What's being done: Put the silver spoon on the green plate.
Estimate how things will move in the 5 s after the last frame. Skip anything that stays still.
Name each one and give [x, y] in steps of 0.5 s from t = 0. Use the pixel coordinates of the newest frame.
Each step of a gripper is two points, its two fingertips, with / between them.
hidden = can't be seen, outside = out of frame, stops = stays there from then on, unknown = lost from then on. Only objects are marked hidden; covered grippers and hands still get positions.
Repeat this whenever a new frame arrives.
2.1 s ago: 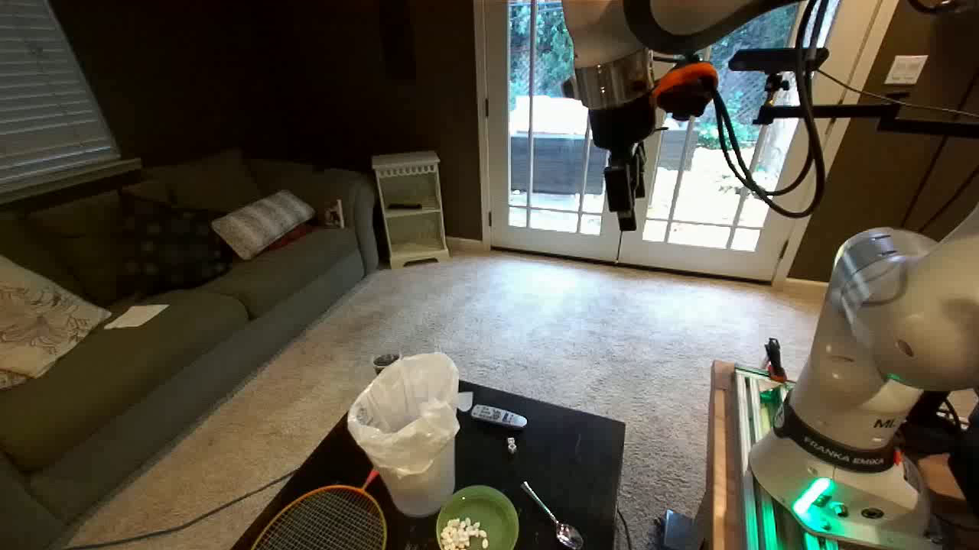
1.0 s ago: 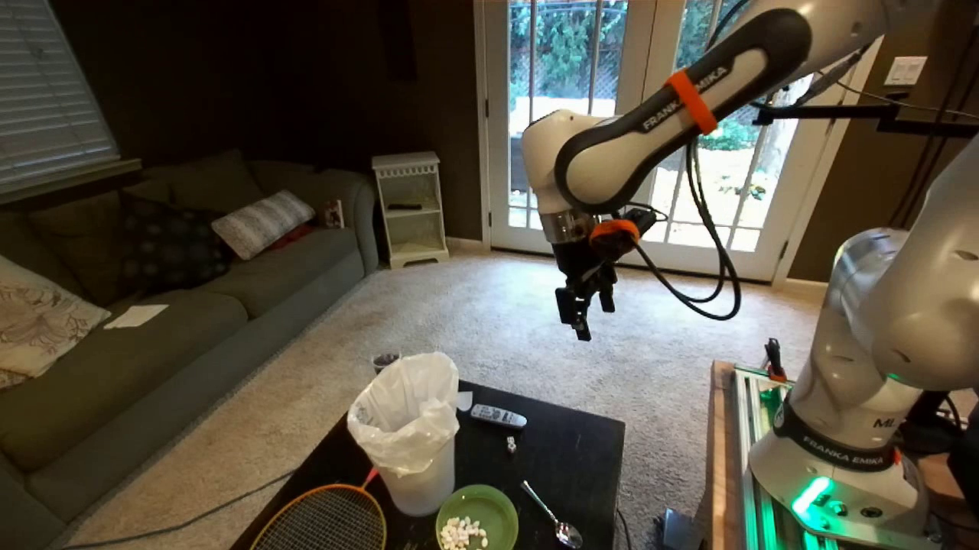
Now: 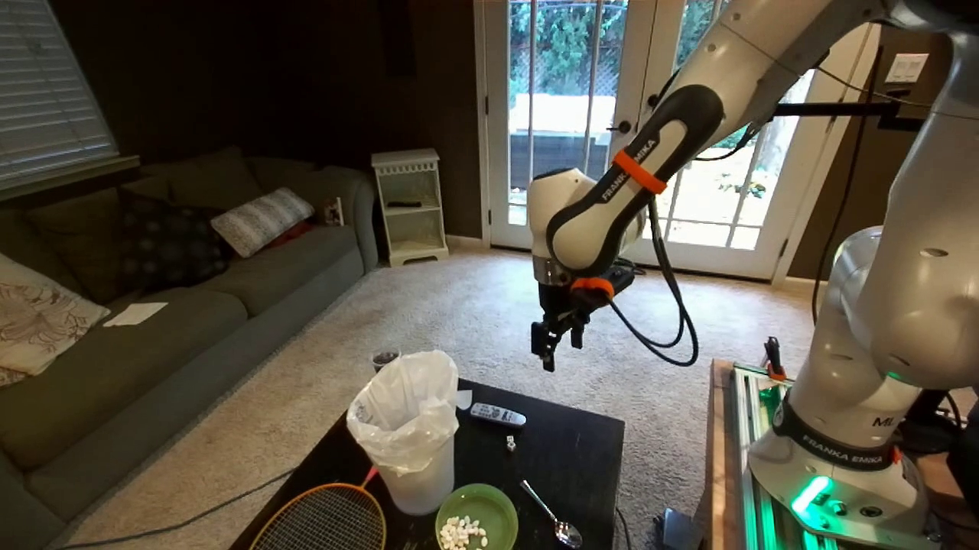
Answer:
gripper: [577, 347]/[552, 368] [578, 414]/[550, 431] [585, 459]/[560, 478] [568, 453]/[545, 473] [562, 499]/[537, 518] [560, 504]/[534, 523] [559, 509]/[530, 529] [556, 510]/[536, 523] [548, 517]/[544, 519] [543, 524]/[540, 526] [525, 520]/[523, 522]

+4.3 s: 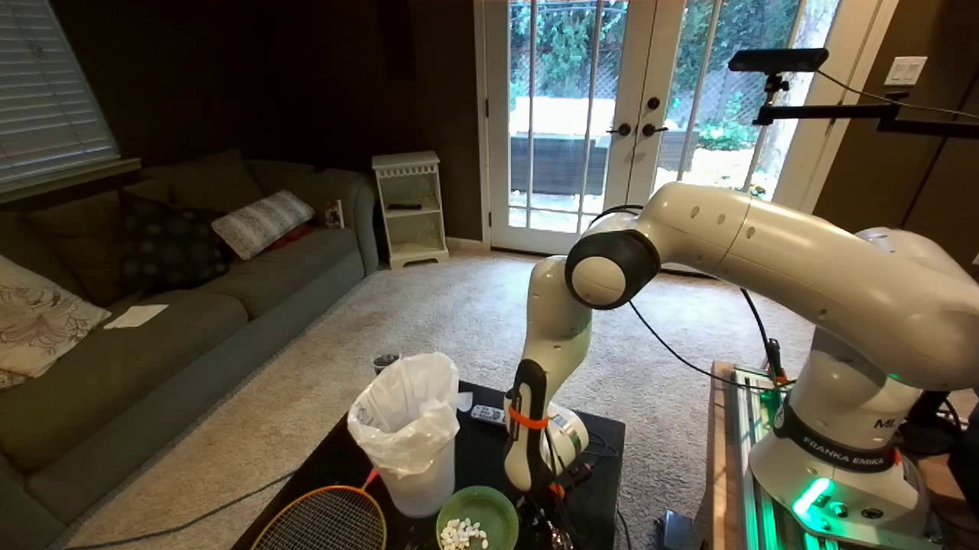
gripper: [547, 520]/[545, 522] [533, 528]/[531, 531] [517, 510]/[515, 512] [520, 492]/[517, 494] [536, 490]/[530, 493] [540, 490]/[519, 498] [559, 508]/[531, 523] [560, 515]/[533, 535] [557, 514]/[529, 536] [559, 504]/[532, 522] [562, 511]/[544, 524]

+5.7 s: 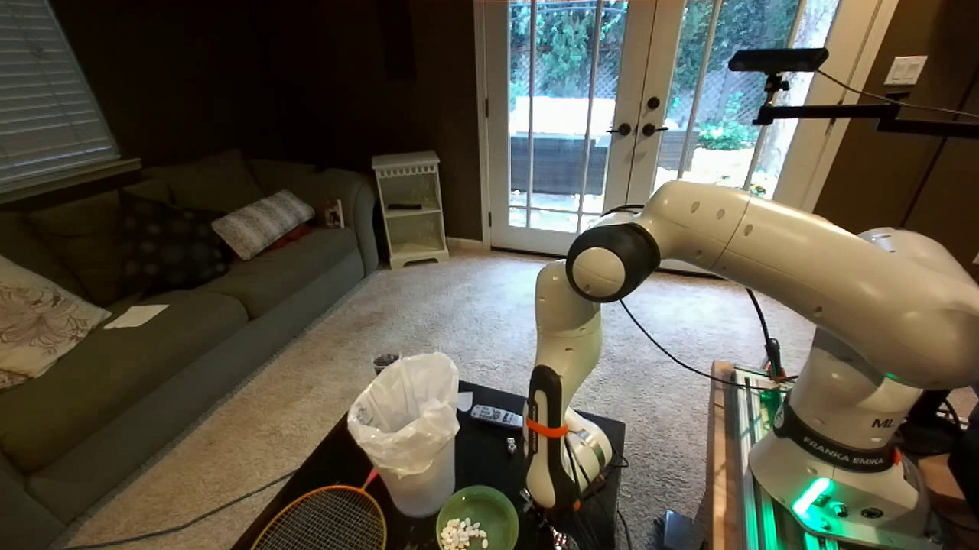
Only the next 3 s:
silver spoon: [551, 526] [549, 527] [531, 527] [510, 516] [493, 515] [490, 523] [488, 532]
gripper: [550, 523]/[545, 526] [548, 524]/[545, 526] [531, 527]/[528, 529] [508, 511]/[505, 514] [494, 509]/[490, 511] [496, 517]/[492, 519] [502, 524]/[484, 532]

